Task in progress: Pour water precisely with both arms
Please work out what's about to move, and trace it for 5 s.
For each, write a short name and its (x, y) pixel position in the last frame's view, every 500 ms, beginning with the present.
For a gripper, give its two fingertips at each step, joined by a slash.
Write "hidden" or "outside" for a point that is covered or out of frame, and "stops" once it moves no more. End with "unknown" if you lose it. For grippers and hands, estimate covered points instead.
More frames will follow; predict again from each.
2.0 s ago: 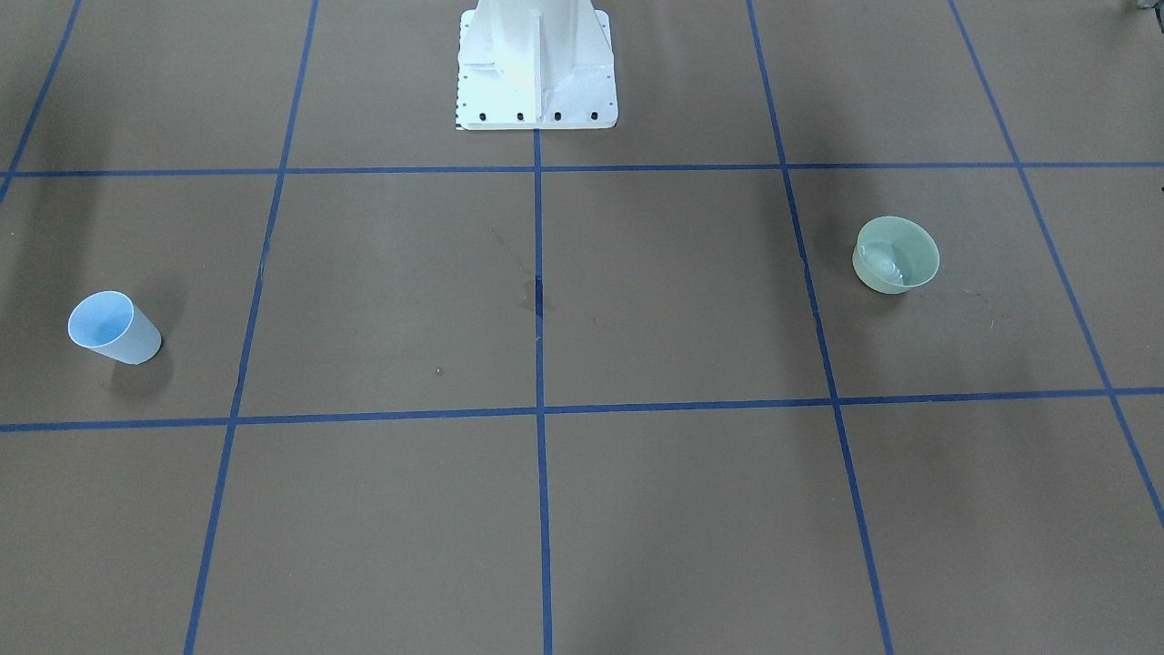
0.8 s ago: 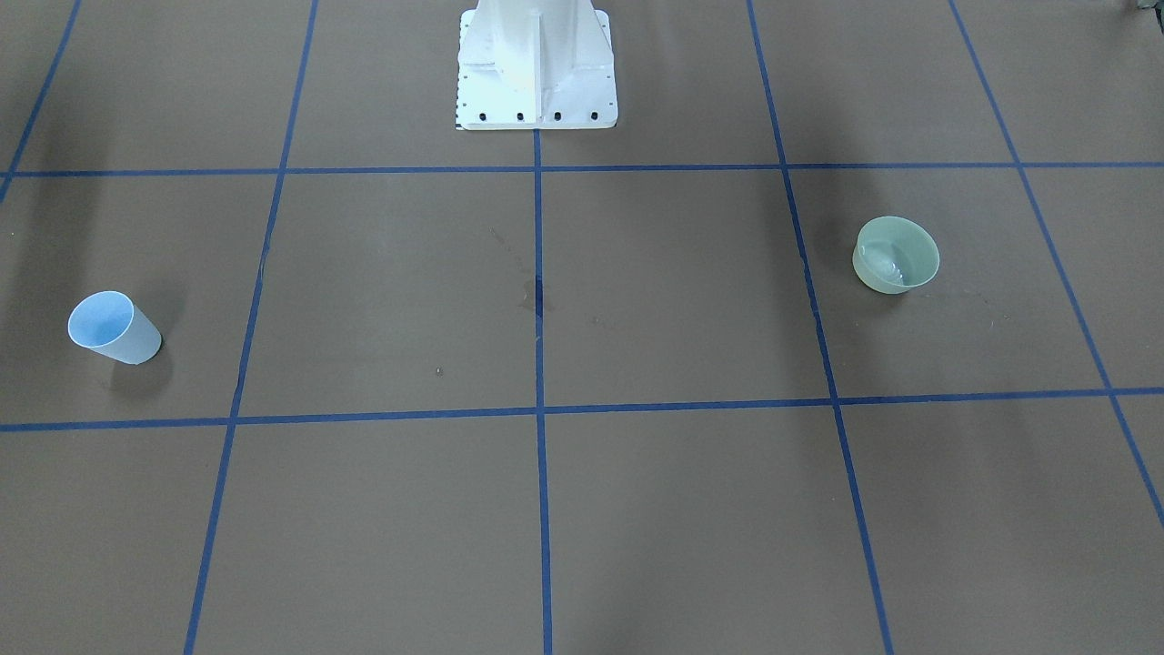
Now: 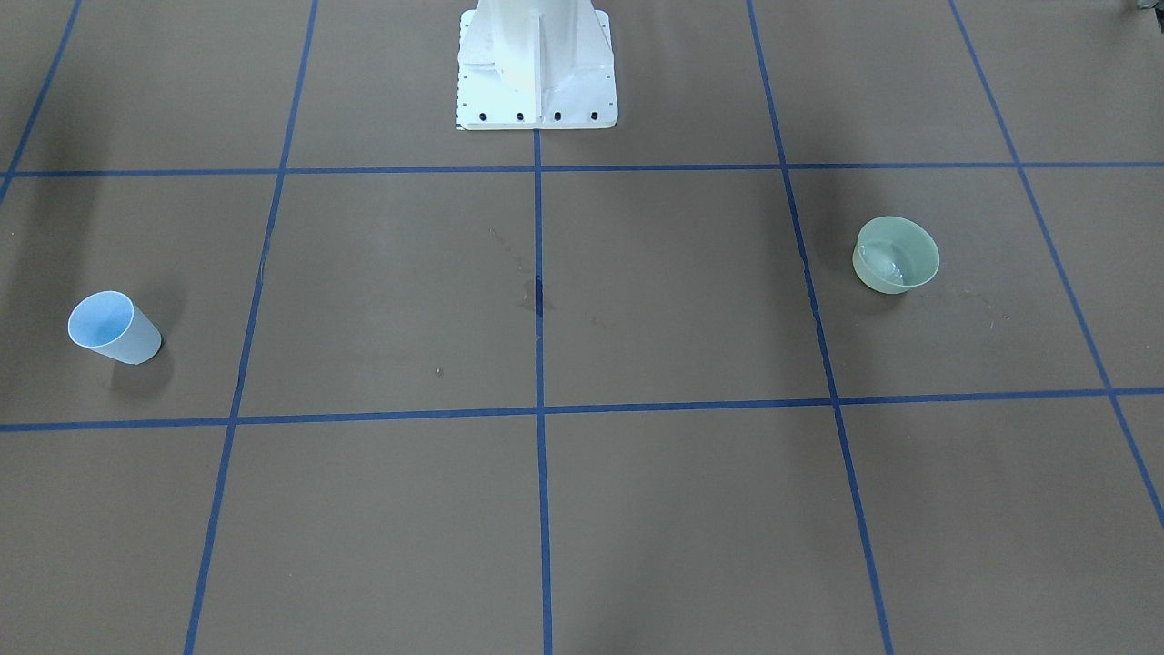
pale green bowl: (895, 255) (895, 255) (895, 255) (893, 255) (886, 256) (856, 255) (814, 253) (735, 255) (646, 267) (559, 283) (514, 291)
robot's left gripper: outside/(1142, 234) (1088, 270)/(1029, 253) (985, 279)/(927, 266) (947, 273)/(897, 262) (918, 271)/(915, 271) (896, 253)/(894, 253) (854, 258)/(853, 258) (723, 268)/(721, 267) (572, 288)/(571, 288) (550, 298)/(548, 298) (556, 306)/(545, 304)

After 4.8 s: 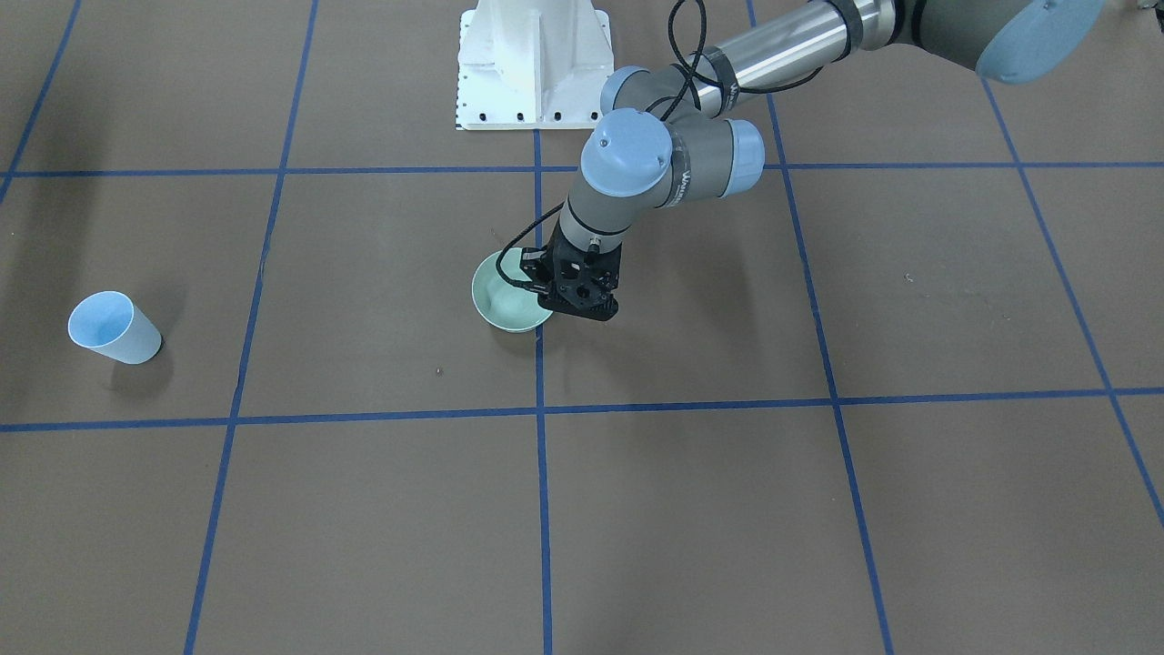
robot's left gripper: (551, 304)/(549, 304) (564, 307)/(532, 299) (643, 278)/(575, 262) (904, 241)/(826, 221) outside/(1132, 213) outside outside stops
robot's right gripper: outside outside outside outside (0, 184)/outside (100, 193)/(25, 189) (111, 234)/(44, 210) (129, 263)/(71, 230) (161, 312)/(108, 277) (166, 312)/(116, 273) (171, 322)/(124, 282)

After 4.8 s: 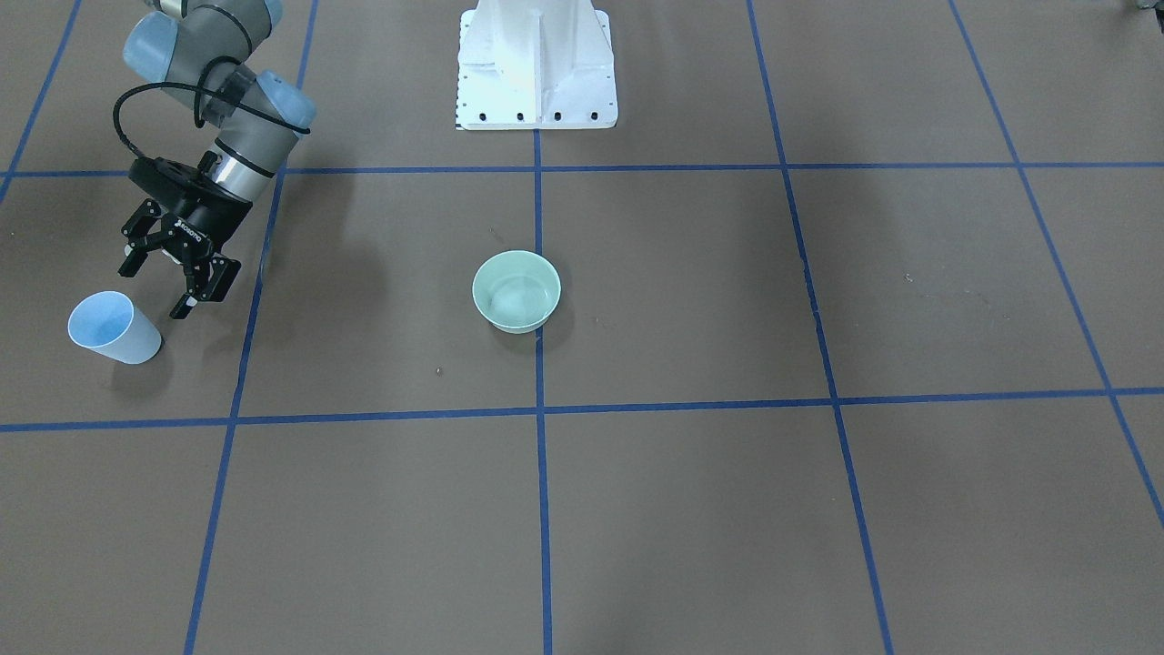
light blue cup: (115, 327) (110, 329) (106, 331) (105, 332) (104, 333) (98, 334) (84, 338) (93, 341) (114, 343) (147, 338) (210, 317)
robot's right gripper: (174, 318)/(125, 279) (160, 328)/(113, 287) (133, 340)/(88, 296) (136, 360)/(93, 314) (124, 368)/(82, 321) (116, 370)/(75, 323) (95, 374)/(63, 337) (83, 377)/(48, 340) (113, 377)/(71, 344) (168, 377)/(112, 359) (234, 353)/(169, 351)

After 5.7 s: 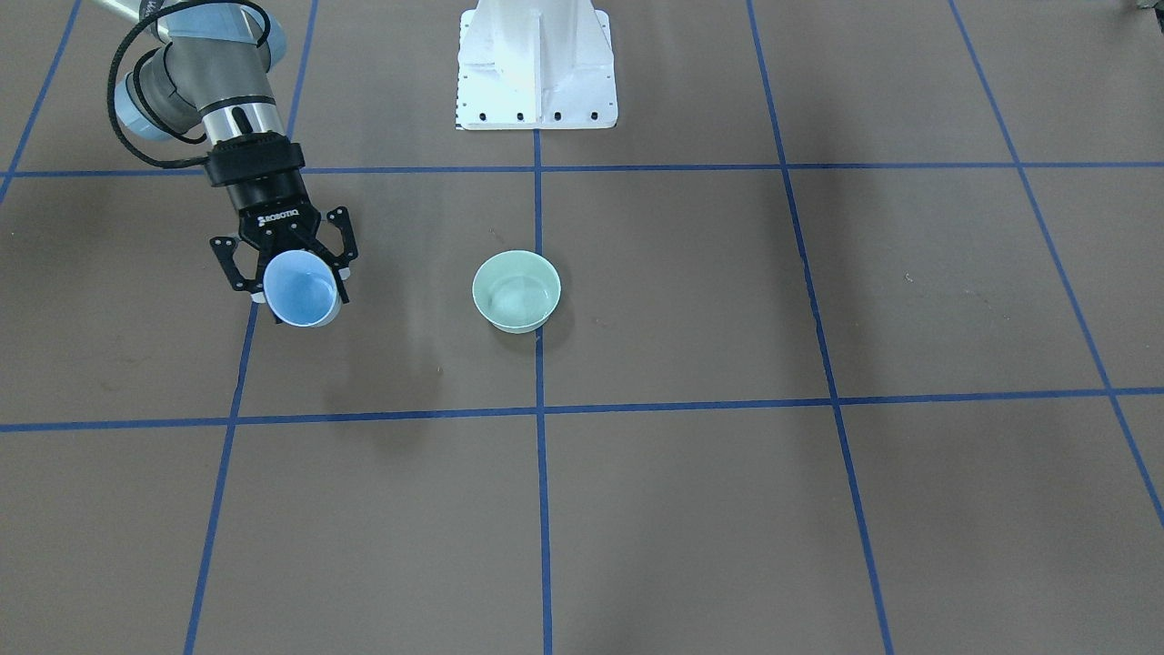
light blue cup: (302, 287) (383, 259) (434, 249) (467, 247) (472, 249) (475, 248) (478, 247) (482, 246) (488, 245) (495, 245) (501, 244)
robot's right gripper: (380, 292)/(326, 315) (444, 254)/(404, 285) (484, 248)/(447, 278) (488, 251)/(452, 279) (490, 253)/(453, 279) (492, 252)/(456, 277) (491, 249)/(457, 275) (495, 246)/(461, 271) (493, 246)/(459, 271) (496, 246)/(462, 272) (514, 245)/(479, 272)

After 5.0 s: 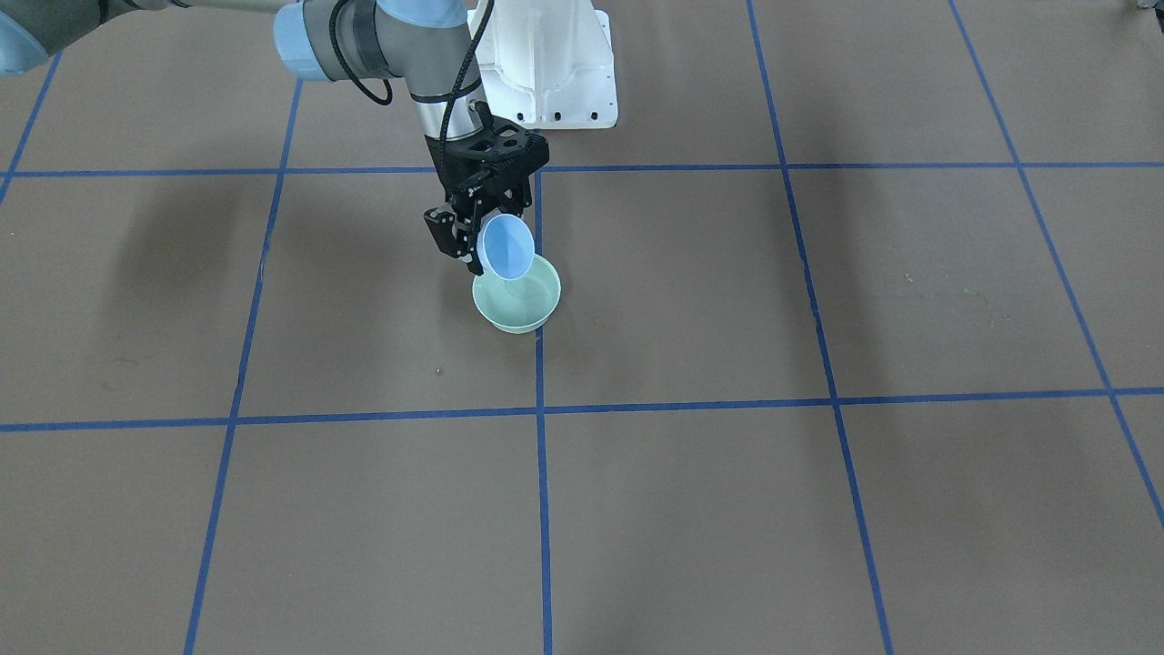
light blue cup: (502, 244) (492, 259) (443, 290) (383, 322) (298, 344) (145, 355) (51, 355) (37, 362) (22, 368) stops
robot's right gripper: (515, 245)/(480, 272) (515, 260)/(472, 286) (496, 287)/(444, 306) (433, 334)/(373, 342) (329, 374)/(271, 369) (180, 390)/(131, 372) (75, 389)/(33, 364) (28, 404)/outside (21, 406)/outside (32, 407)/outside (40, 405)/outside

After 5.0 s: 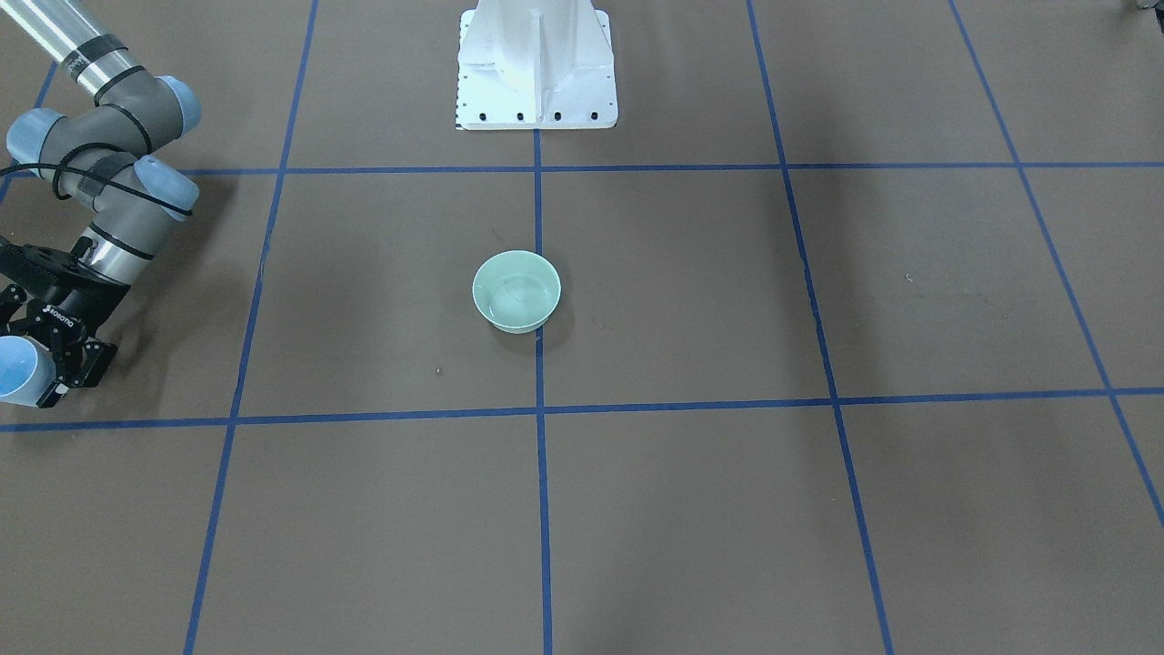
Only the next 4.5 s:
robot's left gripper: outside outside outside outside outside outside outside outside outside outside/(1130, 227)
robot's right gripper: (40, 404)/outside (34, 392)/outside (61, 381)/(6, 346) (68, 354)/(12, 322) (103, 328)/(46, 301) (149, 308)/(91, 286) (232, 313)/(169, 297) (214, 352)/(139, 336) (78, 379)/outside outside

